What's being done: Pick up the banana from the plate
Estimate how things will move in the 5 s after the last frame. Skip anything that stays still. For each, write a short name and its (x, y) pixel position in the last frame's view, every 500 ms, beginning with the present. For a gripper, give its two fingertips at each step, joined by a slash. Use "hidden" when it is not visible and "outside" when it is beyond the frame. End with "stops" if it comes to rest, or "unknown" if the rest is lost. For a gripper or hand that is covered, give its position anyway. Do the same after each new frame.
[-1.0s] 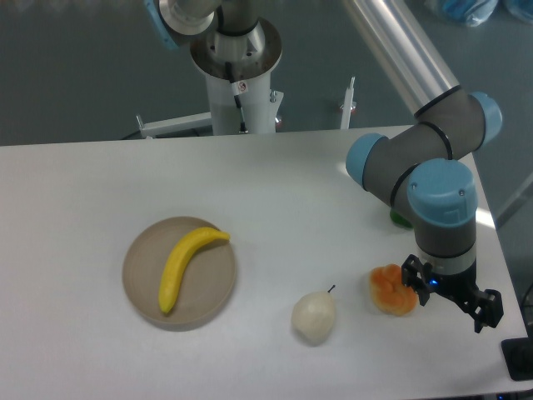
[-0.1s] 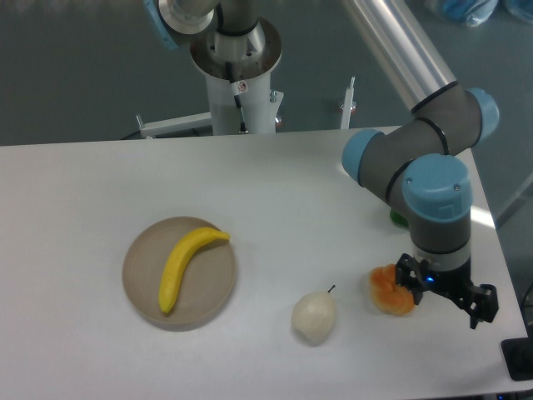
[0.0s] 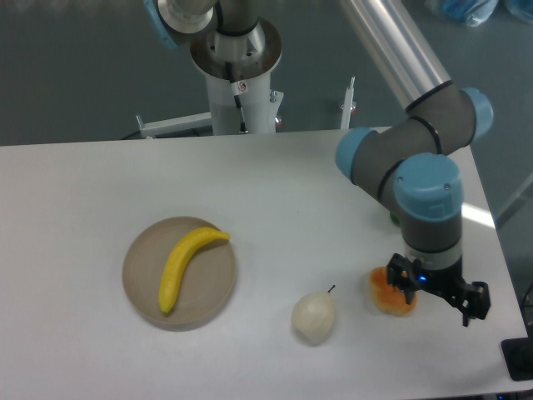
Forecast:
yellow banana: (185, 262) (185, 262) (185, 262) (185, 262) (185, 262) (185, 262) (188, 262) (190, 262) (233, 249) (313, 229) (353, 221)
gripper: (469, 322)/(416, 301) (404, 285)/(350, 280) (300, 244)/(252, 238) (236, 260)/(192, 249) (204, 262)/(162, 250) (192, 265)/(153, 251) (182, 264)/(168, 259) (181, 264)/(172, 260) (218, 251)/(210, 248) (321, 228)/(312, 224) (351, 221)/(343, 218)

